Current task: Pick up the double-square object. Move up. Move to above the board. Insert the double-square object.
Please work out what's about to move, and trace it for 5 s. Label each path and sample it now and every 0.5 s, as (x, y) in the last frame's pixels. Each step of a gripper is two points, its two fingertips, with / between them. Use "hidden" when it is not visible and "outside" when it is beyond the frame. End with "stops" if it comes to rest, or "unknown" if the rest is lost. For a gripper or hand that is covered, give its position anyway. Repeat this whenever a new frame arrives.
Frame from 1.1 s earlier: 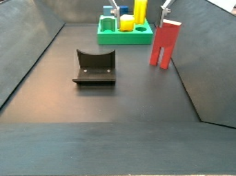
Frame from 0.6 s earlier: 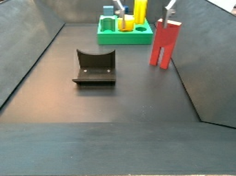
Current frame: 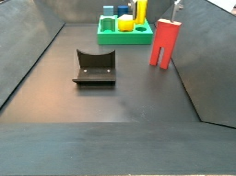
red double-square block: (165, 43) (165, 43) (165, 43) (164, 42) (164, 42) (163, 42) (163, 42) (163, 40) (164, 36) (167, 21) (170, 7)
gripper: (136, 18)/(168, 20) (146, 20)/(174, 23) (154, 22)/(183, 25) (154, 24)/(181, 29) (152, 30)/(177, 36) (152, 31)/(177, 36) (158, 32)/(170, 34) (158, 31)/(169, 33) (159, 25)/(171, 28) (163, 10)/(175, 11) outside

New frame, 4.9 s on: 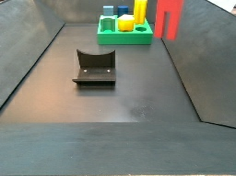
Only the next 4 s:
red double-square block: (169, 8) (173, 0) (157, 0) (141, 0) (125, 0) (119, 0) (112, 0) (107, 1) (108, 3)

